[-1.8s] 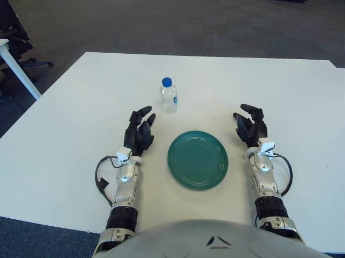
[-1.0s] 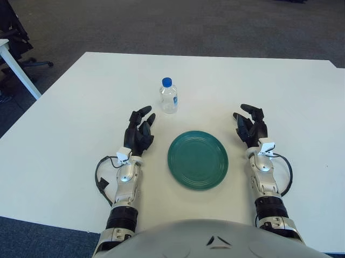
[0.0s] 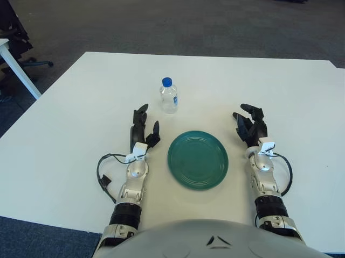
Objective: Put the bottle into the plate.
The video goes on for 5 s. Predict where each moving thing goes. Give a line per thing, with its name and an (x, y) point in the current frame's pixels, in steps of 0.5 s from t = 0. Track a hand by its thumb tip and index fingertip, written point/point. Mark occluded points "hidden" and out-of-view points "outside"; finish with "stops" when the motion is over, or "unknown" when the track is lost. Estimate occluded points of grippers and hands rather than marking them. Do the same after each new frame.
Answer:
clear plastic bottle with blue cap: (169, 97) (169, 97) (169, 97) (169, 97) (169, 97) (169, 97) (169, 97) (171, 96) (173, 95) (178, 95) (182, 94)
left robot hand: (157, 121)/(147, 105) (164, 119)/(149, 100) (171, 116)/(151, 95) (176, 113)/(154, 92) (178, 109)/(156, 89) (180, 104)/(156, 87) (181, 102)/(157, 85) (183, 99)/(160, 86) (184, 96)/(164, 86) (184, 96)/(169, 84) (185, 95)/(172, 82)

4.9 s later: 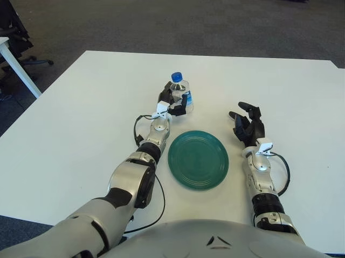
clear plastic bottle with blue cap: (182, 94) (181, 95) (180, 102) (183, 115) (185, 133) (184, 139) (182, 145) (184, 148) (186, 146) (187, 144) (189, 142)
round green plate: (198, 160) (198, 160) (198, 160) (198, 160) (198, 160) (199, 158) (199, 156) (200, 154) stops
left robot hand: (185, 95)/(172, 82) (184, 97)/(170, 84) (184, 104)/(171, 88) (187, 120)/(175, 97) (188, 140)/(179, 112) (186, 145)/(178, 118) (184, 151)/(177, 124) (185, 154)/(181, 125) (187, 153)/(183, 123) (190, 151)/(185, 120) (192, 150)/(188, 118)
right robot hand: (236, 114)/(239, 103) (235, 114)/(238, 103) (235, 114)/(238, 102) (235, 114)/(238, 103) (233, 113)/(238, 103) (232, 111)/(238, 101) (231, 109)/(237, 100) (231, 108)/(236, 99) (229, 108)/(235, 99) (228, 108)/(233, 98) (226, 108)/(232, 98)

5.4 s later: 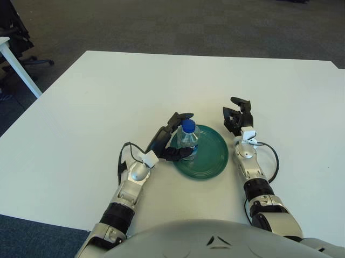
clear plastic bottle with blue cap: (188, 141) (187, 141) (187, 141) (185, 134) (183, 127) (188, 118) (196, 106) (204, 94) (209, 88) (211, 86) (211, 85)
left robot hand: (192, 150)/(193, 114) (191, 150)/(191, 109) (190, 146)/(187, 104) (175, 131)/(175, 100) (161, 117)/(164, 96) (156, 111)/(160, 95) stops
right robot hand: (224, 108)/(231, 98) (223, 108)/(230, 99) (223, 108)/(230, 99) (225, 108)/(230, 99) (226, 108)/(231, 99) (227, 108)/(232, 99) (229, 109)/(233, 100) (230, 110)/(234, 100) (231, 110)/(234, 100) (244, 103)/(251, 93) (245, 93)/(255, 76)

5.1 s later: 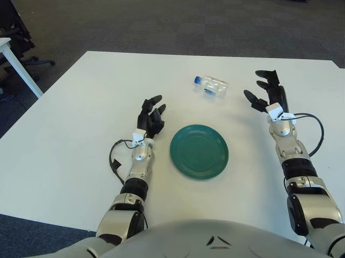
clear plastic bottle with blue cap: (211, 85) (211, 85) (211, 85) (211, 85) (210, 85) (209, 85) (210, 85) (211, 86) (211, 87) (204, 91) (197, 92)
left robot hand: (156, 110)/(161, 96) (157, 109)/(162, 96) (157, 108)/(163, 95) (158, 107)/(164, 95) (159, 107)/(165, 95) (159, 108)/(165, 96) (159, 109)/(166, 96) (159, 110)/(167, 95) (160, 110)/(167, 95) stops
right robot hand: (244, 91)/(256, 72) (241, 84)/(252, 64) (238, 78)/(249, 57) (232, 74)/(242, 52) (224, 74)/(234, 53) (219, 80)/(228, 58) (214, 86)/(221, 66) (211, 93)/(217, 73) (212, 103)/(217, 81) (213, 109)/(218, 90) (213, 112)/(218, 93)

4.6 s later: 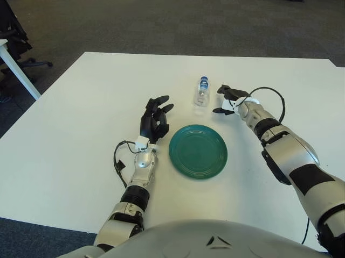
clear plastic bottle with blue cap: (202, 92) (195, 91) stops
left robot hand: (162, 112)/(169, 97) (162, 112)/(168, 97) (162, 108)/(169, 95) (162, 106)/(169, 93) (163, 107)/(168, 95) (162, 107)/(166, 96) (162, 107)/(165, 96) (164, 105)/(162, 94) (171, 101)/(161, 91) (177, 96)/(162, 86) (180, 94)/(164, 82)
right robot hand: (213, 111)/(218, 92) (213, 112)/(218, 93) (213, 114)/(215, 93) (213, 114)/(214, 91) (217, 106)/(220, 82) (219, 100)/(221, 75) (219, 101)/(219, 74) (220, 102)/(219, 76) (220, 108)/(219, 81) (217, 115)/(218, 91) (215, 116)/(217, 94)

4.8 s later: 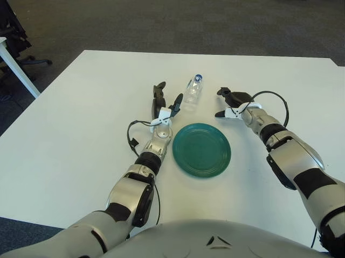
left robot hand: (182, 94)/(165, 82) (177, 93)/(163, 81) (173, 91)/(162, 78) (172, 86)/(161, 71) (176, 83)/(164, 69) (180, 81)/(166, 66) (184, 82)/(170, 67) (192, 84)/(179, 69) (200, 88)/(187, 71) (206, 89)/(193, 72) (209, 91)/(196, 74)

